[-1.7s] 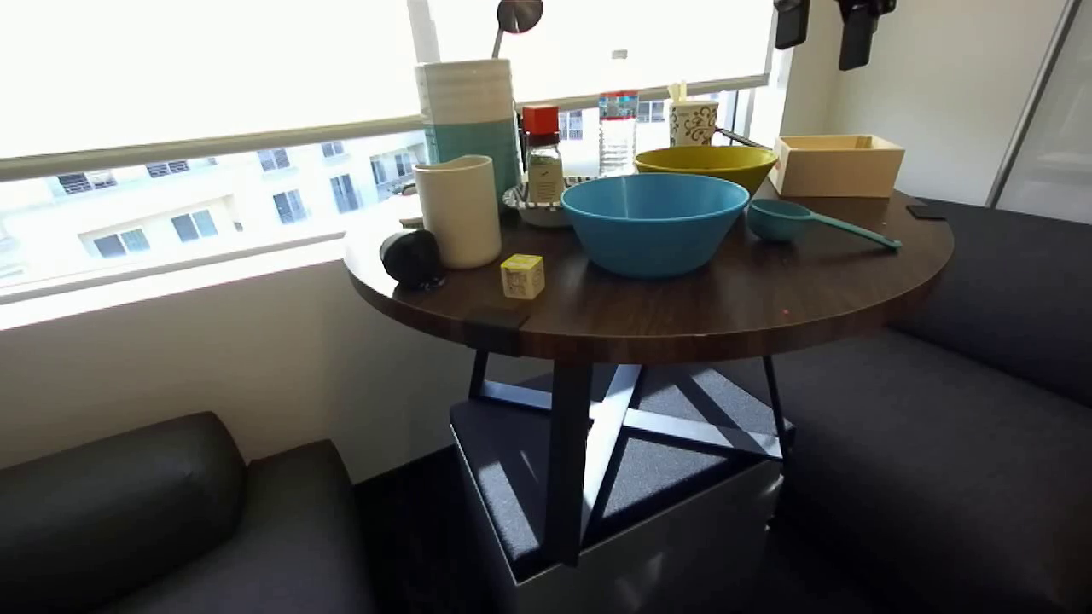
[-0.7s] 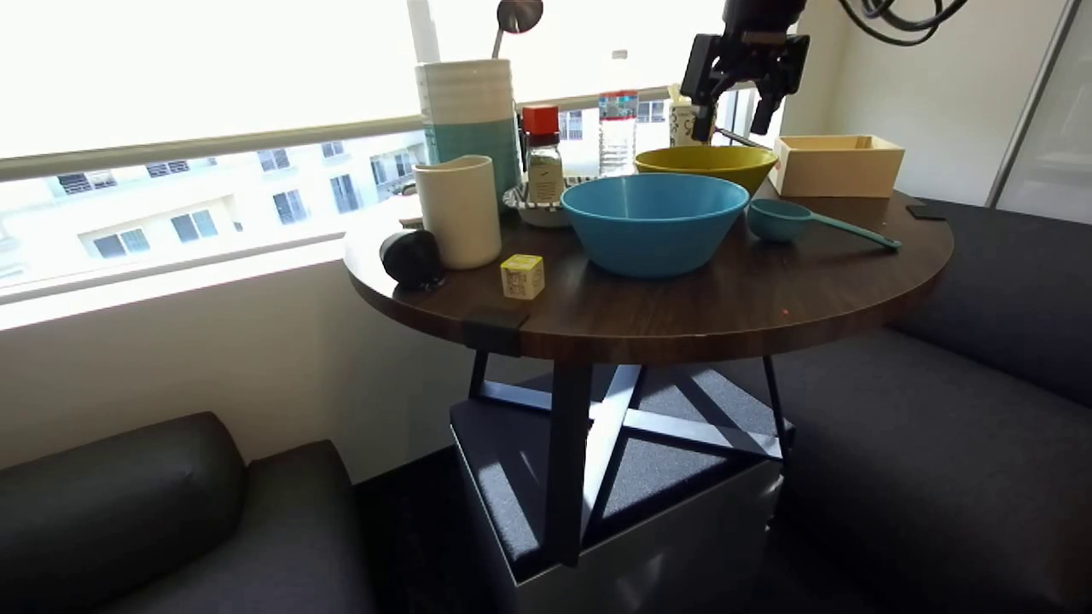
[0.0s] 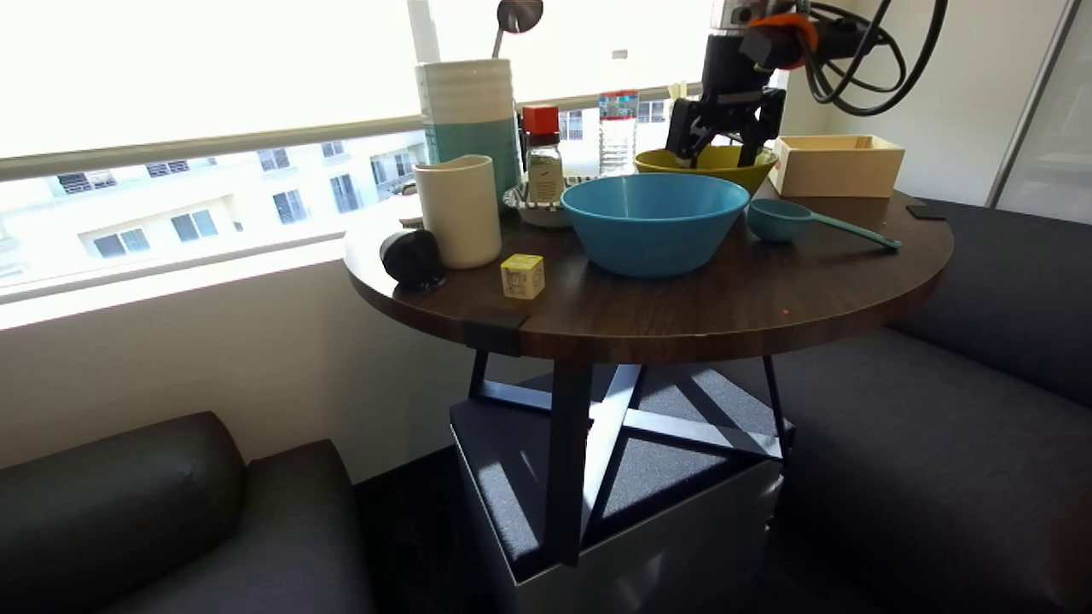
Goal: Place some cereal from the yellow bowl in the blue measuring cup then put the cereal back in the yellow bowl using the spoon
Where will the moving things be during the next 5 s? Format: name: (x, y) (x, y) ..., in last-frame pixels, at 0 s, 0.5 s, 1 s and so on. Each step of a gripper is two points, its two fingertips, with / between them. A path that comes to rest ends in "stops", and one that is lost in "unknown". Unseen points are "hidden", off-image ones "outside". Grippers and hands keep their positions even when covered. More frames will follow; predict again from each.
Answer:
gripper: (740, 174)/(687, 185) (724, 188)/(690, 195) (705, 183)/(699, 184) (709, 154)/(703, 155) (733, 129)/(727, 130) (780, 144)/(772, 145) (801, 179)/(793, 180) (804, 192)/(796, 193) (792, 200)/(784, 201) (797, 198)/(767, 201) (806, 172)/(743, 176)

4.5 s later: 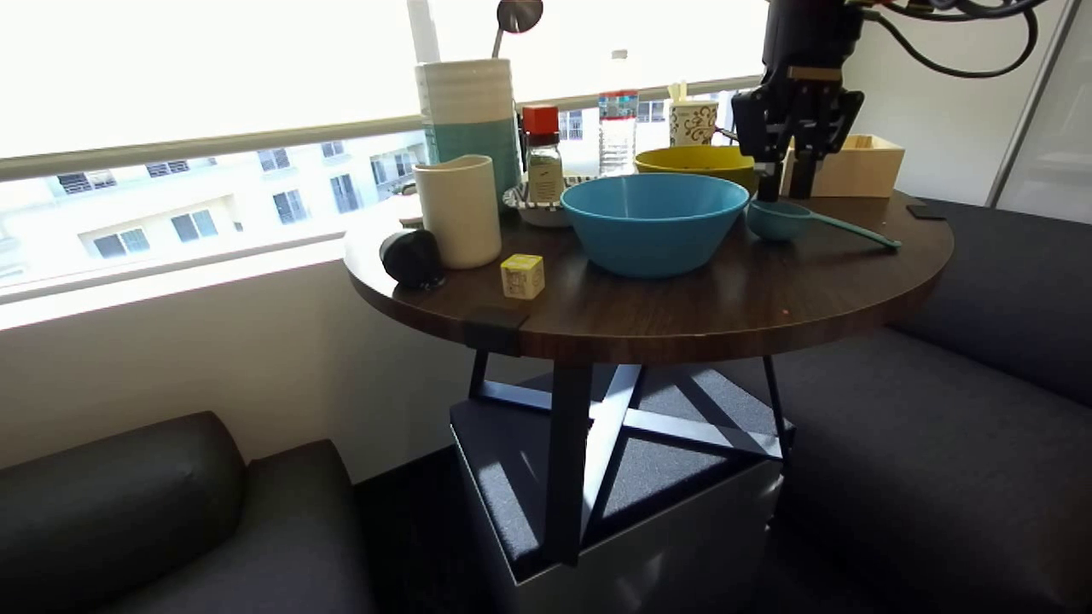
gripper: (797, 199)/(769, 202) (807, 176)/(746, 180) (768, 126)/(705, 124) (743, 135)/(684, 137) (723, 173)/(668, 177) (709, 184)/(682, 186) (701, 172)/(698, 172) (724, 131)/(720, 131) (753, 135)/(750, 136) (781, 169)/(778, 170) (792, 196)/(788, 197)

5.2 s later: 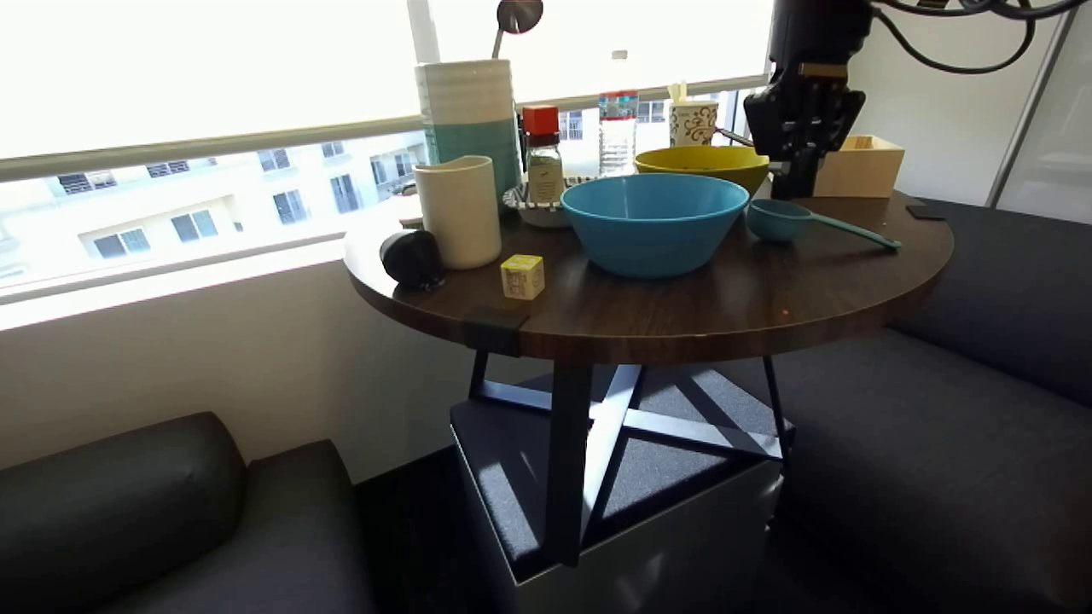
gripper: (799, 197)/(783, 200) (821, 190)/(773, 197) (850, 192)/(797, 207) (895, 177)/(822, 179) (943, 187)/(841, 188) (924, 212)/(819, 201) (898, 228)/(805, 206) (892, 235)/(804, 209) (894, 240)/(808, 214) (896, 233)/(811, 207) (901, 233)/(815, 208)

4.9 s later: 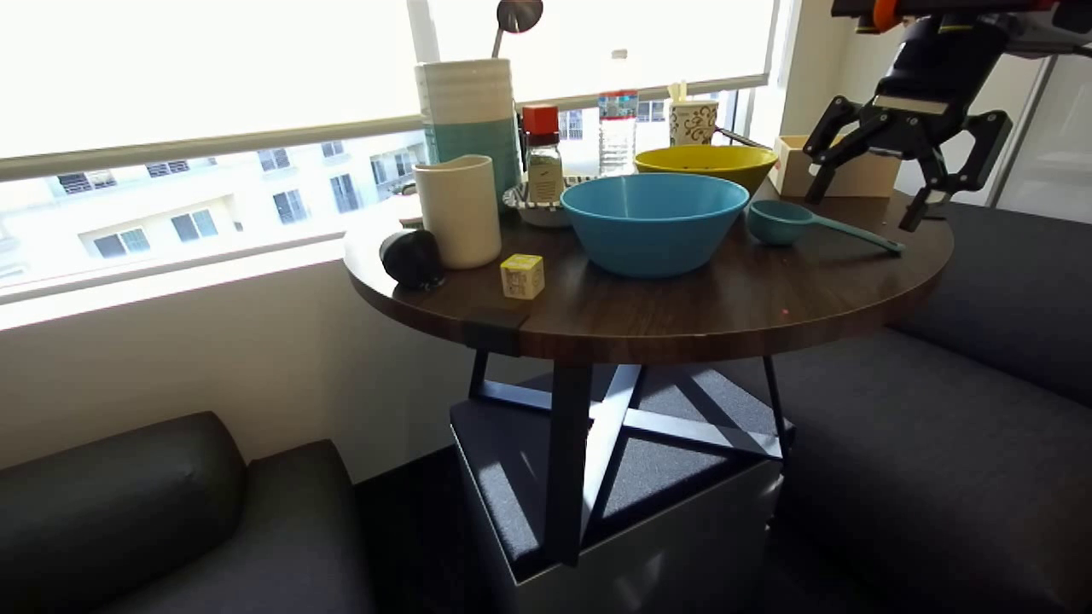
blue measuring cup: (804, 225) (801, 225) (800, 225) (799, 225) (799, 225) (800, 225) (803, 225) (806, 224) (810, 214) (816, 179) (814, 148)
colorful cereal pieces: hidden hidden hidden hidden hidden hidden (778, 233) (786, 243) (793, 242) (799, 209) (804, 192)
gripper: (900, 232)/(814, 206) (900, 242)/(814, 216) (897, 245)/(812, 219) (884, 252)/(813, 229) (865, 253)/(816, 236) (865, 252)/(816, 235) (852, 250)/(824, 240) (842, 246)/(835, 243) (844, 244)/(838, 241) (848, 221)/(841, 219) (856, 169)/(849, 168)

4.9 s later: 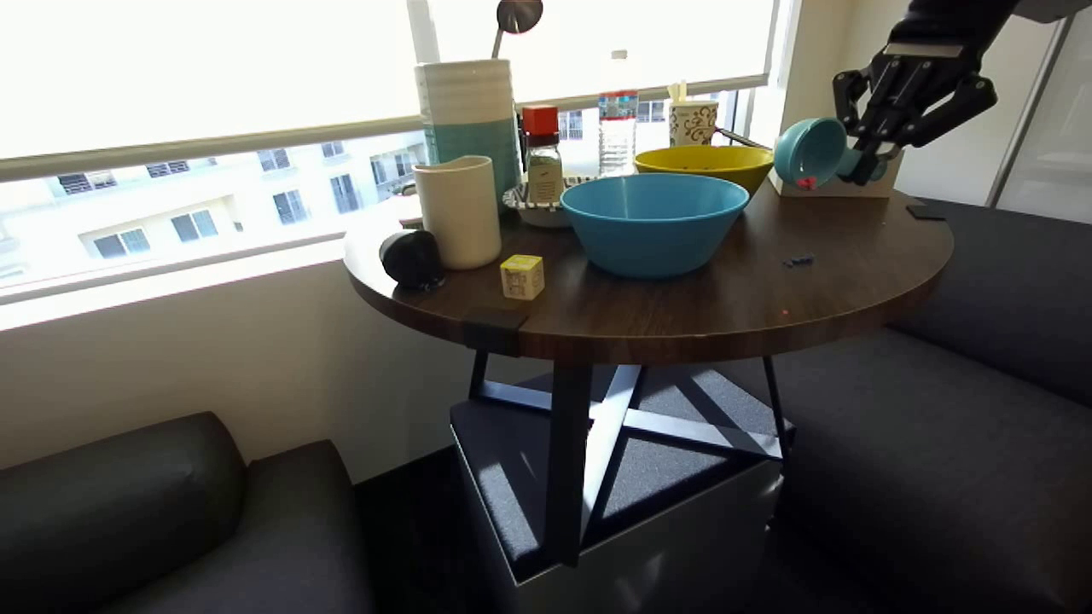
blue measuring cup: (821, 153) (797, 132) (773, 111) (747, 100) (722, 105) (713, 108) (724, 101) (779, 104) (826, 131) (814, 177) (797, 205)
colorful cereal pieces: (804, 184) (805, 213) (806, 242) (807, 261) stops
gripper: (855, 185)/(848, 183) (850, 131)/(843, 130) (815, 121)/(809, 120) (777, 118)/(772, 117) (748, 119)/(743, 117) (733, 113)/(729, 111) (742, 113)/(738, 111) (826, 103)/(820, 102) (858, 134)/(850, 134) (851, 179)/(844, 179) (825, 213)/(818, 212)

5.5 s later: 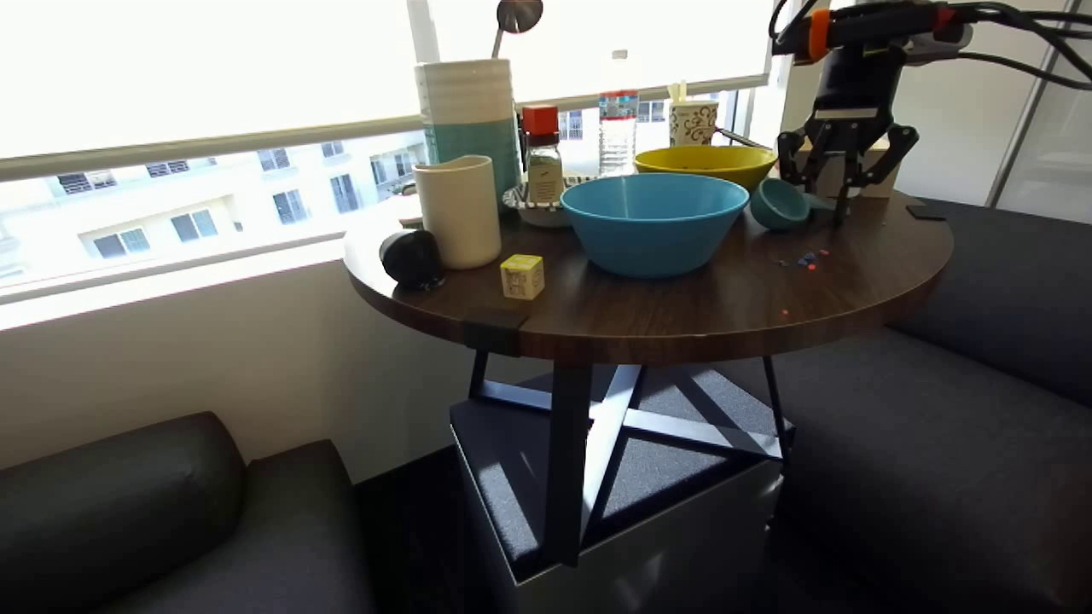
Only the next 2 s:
gripper: (836, 222)/(809, 220) (872, 225)/(802, 220) (903, 180)/(815, 175) (921, 107)/(826, 101) (901, 62)/(810, 54)

